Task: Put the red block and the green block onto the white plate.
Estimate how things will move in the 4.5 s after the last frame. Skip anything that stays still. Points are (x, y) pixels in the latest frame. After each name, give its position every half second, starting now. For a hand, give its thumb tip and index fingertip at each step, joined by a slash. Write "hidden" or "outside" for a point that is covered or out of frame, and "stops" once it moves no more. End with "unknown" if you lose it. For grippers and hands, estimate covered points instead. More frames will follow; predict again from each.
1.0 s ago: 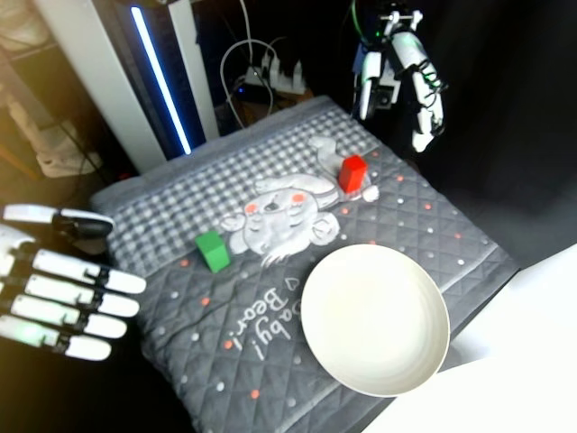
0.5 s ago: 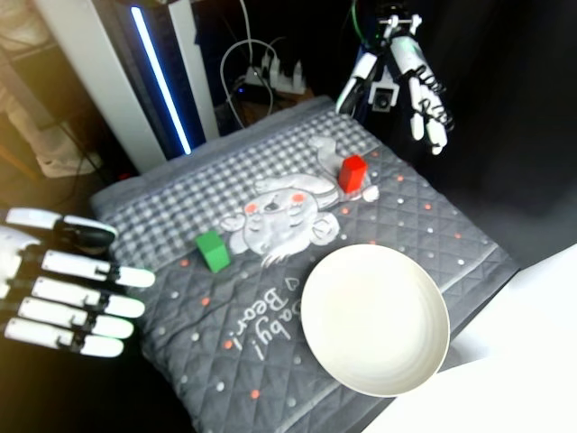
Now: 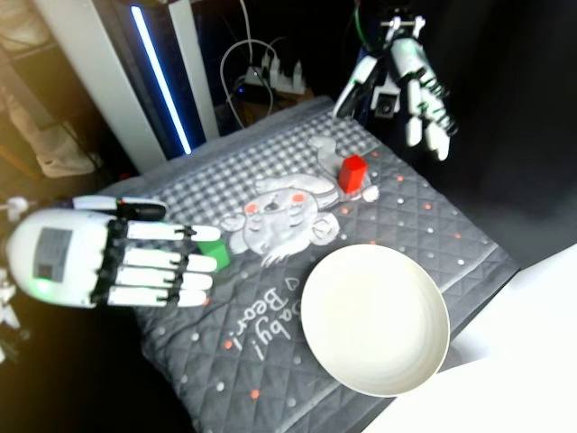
red block: (352, 173) (352, 173) (352, 173) (352, 173) (351, 173) (348, 171) (349, 181) (351, 217) (355, 255) (357, 278)
green block: (213, 251) (213, 251) (213, 251) (213, 251) (213, 250) (211, 247) (227, 246) (283, 259) (331, 295) (360, 316)
left robot hand: (165, 211)/(219, 234) (192, 217)/(248, 232) (195, 224)/(256, 242) (199, 227)/(258, 247) (200, 233)/(252, 254) (200, 238)/(246, 256) (216, 240)/(261, 257) (260, 226)/(321, 245) (279, 193)/(361, 210) (290, 173)/(385, 189)
right robot hand: (336, 116)/(412, 144) (316, 138)/(365, 187) (317, 151)/(348, 197) (323, 154)/(351, 198) (336, 163)/(348, 194) (338, 166)/(341, 181) (338, 174)/(337, 188) (341, 185)/(351, 207) (344, 175)/(378, 213) (345, 170)/(394, 217)

